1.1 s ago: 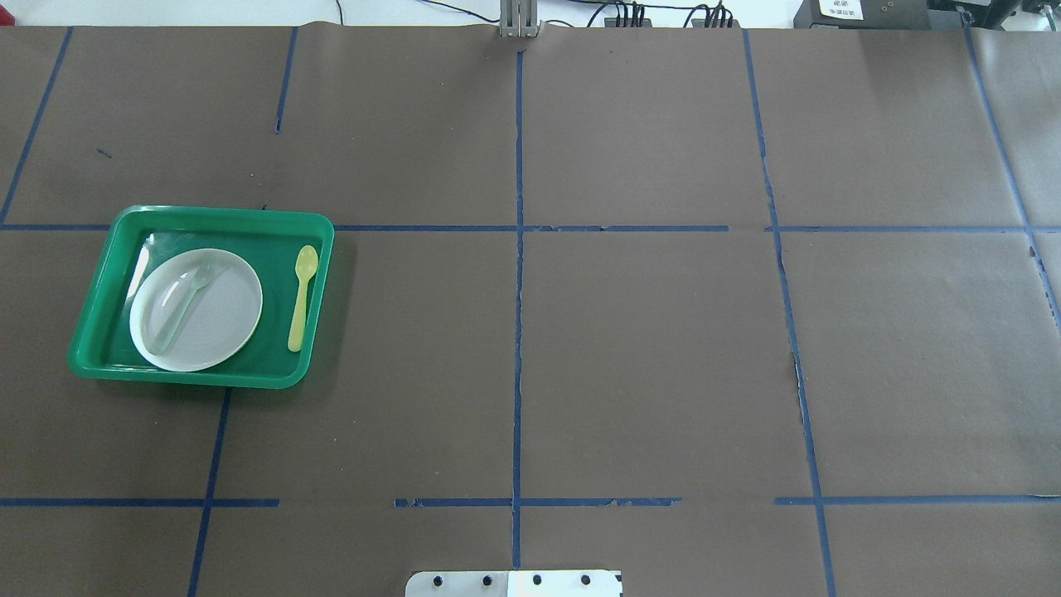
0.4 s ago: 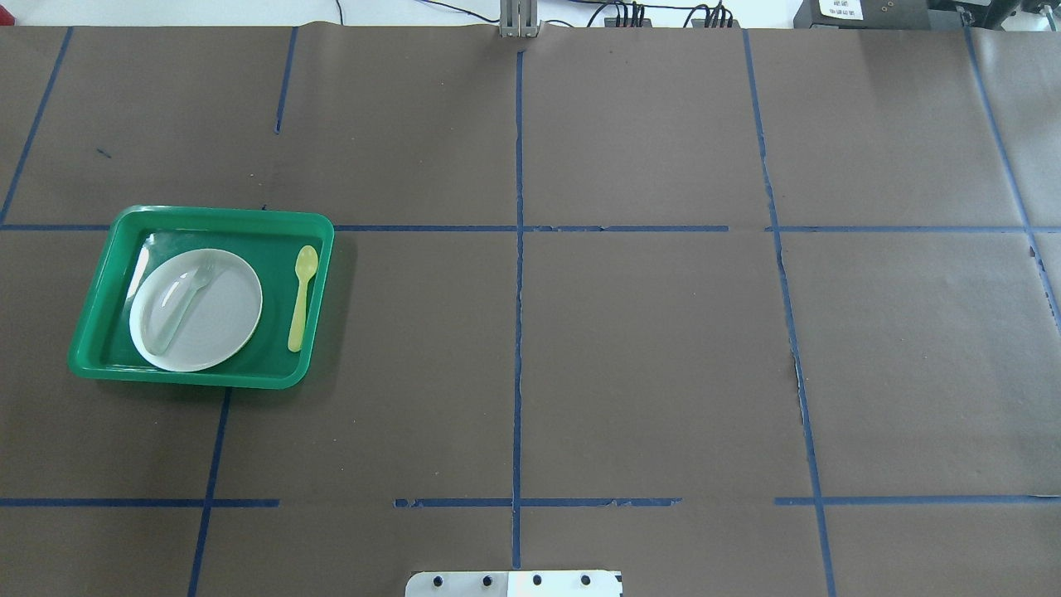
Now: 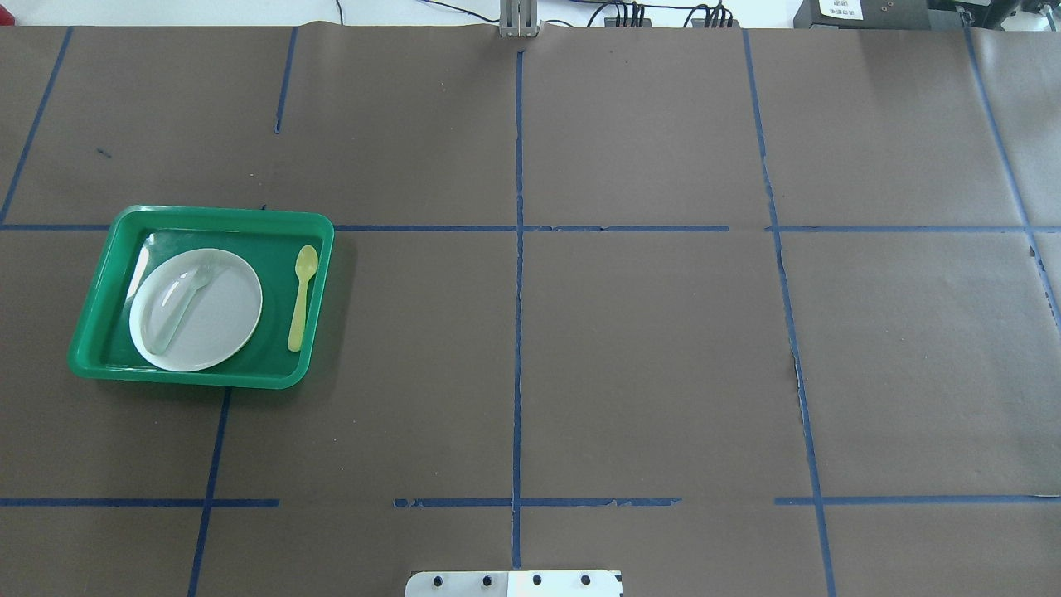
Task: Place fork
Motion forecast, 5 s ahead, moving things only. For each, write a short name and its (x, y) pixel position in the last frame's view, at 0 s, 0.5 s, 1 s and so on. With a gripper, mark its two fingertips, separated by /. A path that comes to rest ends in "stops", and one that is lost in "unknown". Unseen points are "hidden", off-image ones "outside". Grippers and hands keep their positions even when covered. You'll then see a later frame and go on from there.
pale green plastic fork: (182, 307) (182, 307) (182, 307) (182, 307) (185, 307) (192, 308) (196, 307) (193, 299) (138, 279) (121, 277) (119, 278)
robot's left gripper: outside outside/(59, 242) (98, 254)/(161, 259) (153, 285)/(212, 289) (170, 302)/(221, 306) (181, 304)/(220, 307) (198, 306)/(209, 307) (199, 300)/(209, 301) (141, 279)/(151, 280) (111, 277)/(121, 278) (114, 276)/(124, 277)

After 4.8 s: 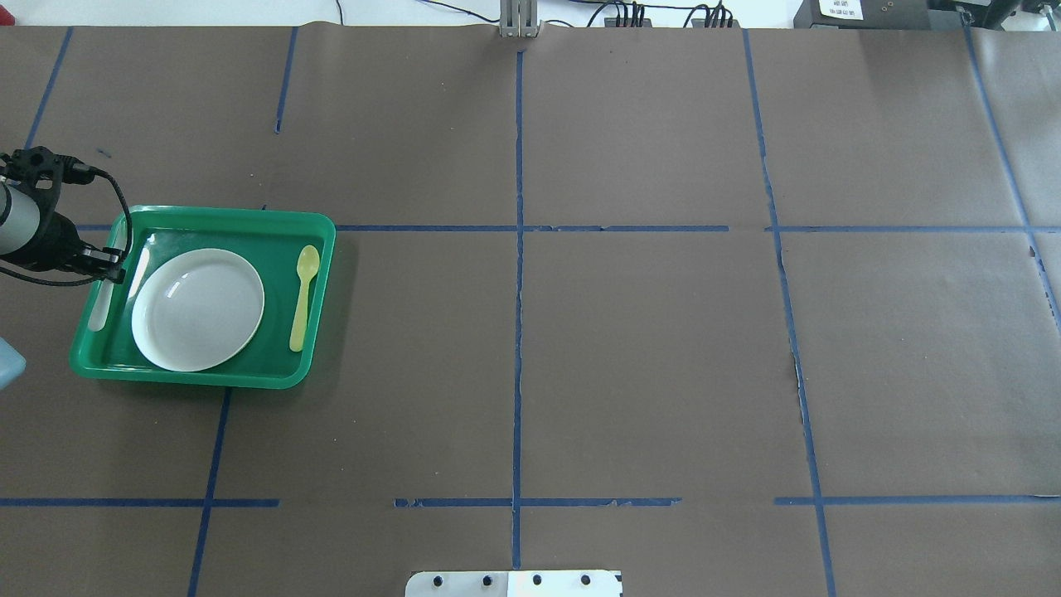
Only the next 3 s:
pale green plastic fork: (111, 275) (133, 284) stops
robot's left gripper: (113, 276)/(123, 277) (102, 273)/(130, 277) (13, 205)/(72, 221) outside outside outside outside

